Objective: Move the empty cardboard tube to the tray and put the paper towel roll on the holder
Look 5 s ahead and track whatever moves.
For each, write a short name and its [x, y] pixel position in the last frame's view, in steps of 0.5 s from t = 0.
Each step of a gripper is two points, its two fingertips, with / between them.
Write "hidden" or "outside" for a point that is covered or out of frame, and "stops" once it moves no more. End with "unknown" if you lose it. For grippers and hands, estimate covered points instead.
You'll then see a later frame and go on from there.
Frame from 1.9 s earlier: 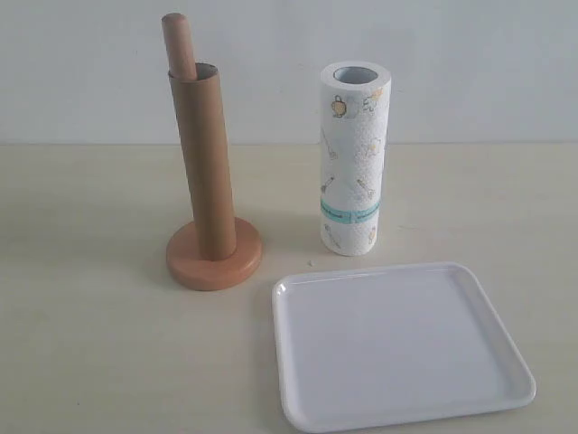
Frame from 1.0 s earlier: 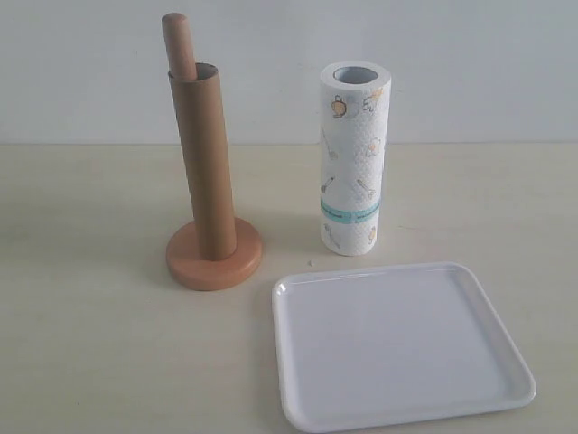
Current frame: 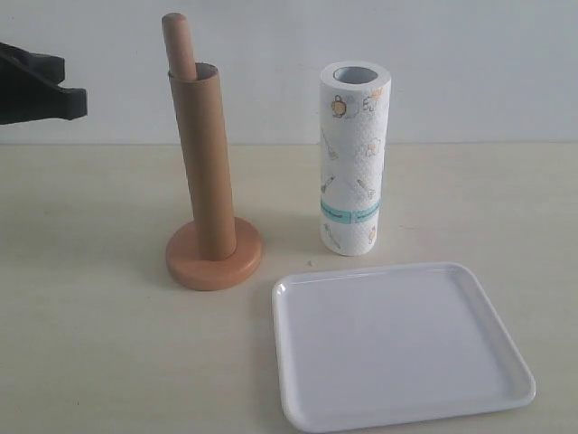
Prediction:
brown cardboard tube: [205, 163] [205, 163] [205, 163] [205, 163] [205, 163] [205, 163] [205, 163] [204, 162] [200, 148] [192, 115] [172, 46]
robot's left gripper: [58, 66]/[62, 67] [85, 73]/[89, 74] [101, 114]/[104, 115] [100, 124]/[119, 134] [105, 104]/[165, 138] [136, 105]/[192, 133] [175, 104]/[226, 132] [189, 110]/[240, 136] [197, 112]/[225, 128] [189, 74]/[219, 90] outside

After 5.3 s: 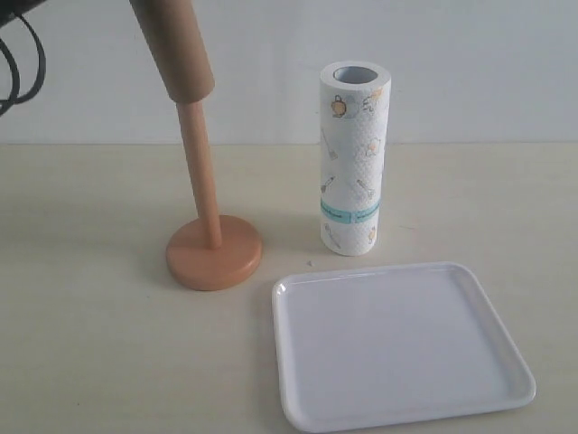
brown cardboard tube: [161, 5] [131, 0] hidden [107, 0] [218, 78] [295, 129] [344, 149] [393, 162] [451, 183] [394, 201] [376, 258]
robot's left gripper: outside outside outside outside [254, 2]/[281, 37] [328, 76]/[360, 112] [366, 74]/[408, 85] [383, 114]/[421, 131] [437, 118]/[475, 84] [329, 148]/[346, 110] [328, 222]/[349, 191]

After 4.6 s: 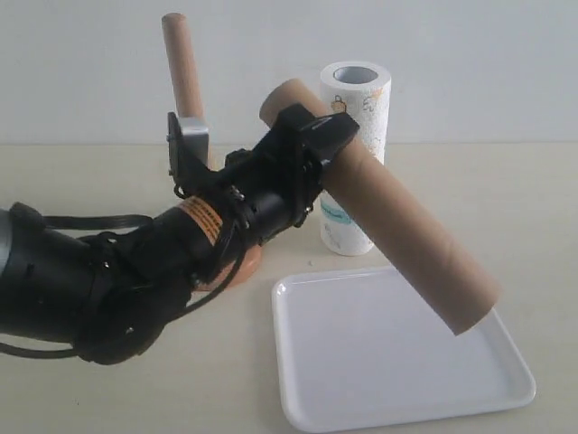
brown cardboard tube: [381, 207] [375, 271] [376, 278] [378, 298] [373, 326] [357, 338] [340, 351] [332, 336] [350, 279] [386, 264] [390, 282]
robot's left gripper: [334, 161]/[353, 123] [328, 228]/[350, 199] [324, 220]/[346, 190] [311, 262]/[324, 225] [355, 254]/[390, 231] [370, 276]/[428, 302] [350, 301]/[400, 344] [336, 285]/[362, 348] [385, 242]/[401, 304] [419, 244]/[435, 299] [431, 248]/[448, 299]

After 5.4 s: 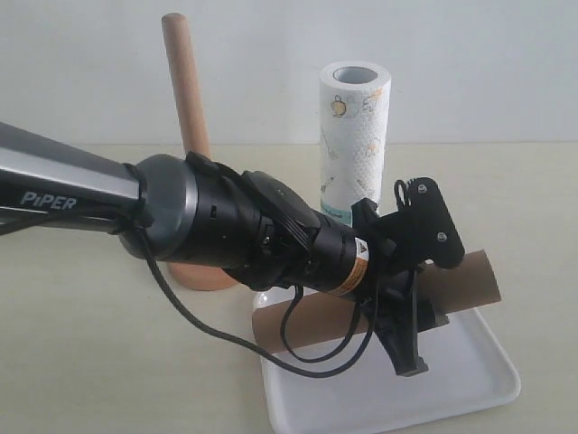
brown cardboard tube: [377, 303] [378, 303] [376, 309] [376, 325] stops
robot's left gripper: [424, 272]/[441, 321] [427, 273]/[444, 322] [425, 280]/[442, 329] [423, 272]/[445, 338] [422, 272]/[445, 338] [411, 232]/[443, 300] [330, 230]/[361, 292] [198, 267]/[201, 272] [134, 275]/[137, 280] [185, 242]/[188, 246] [238, 259]/[240, 263]

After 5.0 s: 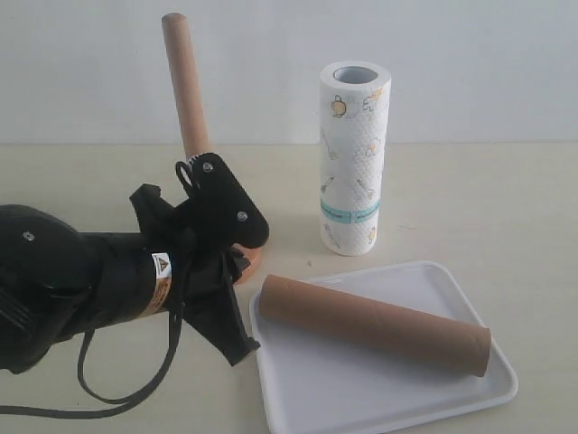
robot's left gripper: [238, 259]/[240, 263] [239, 269]/[242, 273] [225, 260]/[229, 264] [30, 165]/[34, 166] outside outside outside outside stops

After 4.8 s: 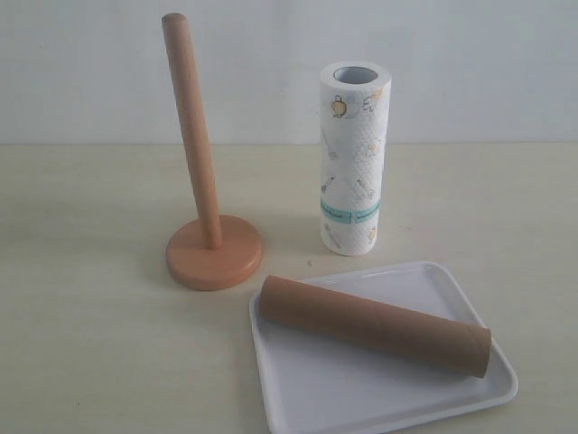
robot's right gripper: outside outside [498, 117]/[498, 117] [436, 149]/[455, 144] [395, 126]/[488, 103] [365, 105]/[454, 83] [330, 149]/[408, 115] [332, 147]/[404, 121] [330, 132]/[399, 111] [318, 133]/[383, 113] [312, 135]/[375, 114]

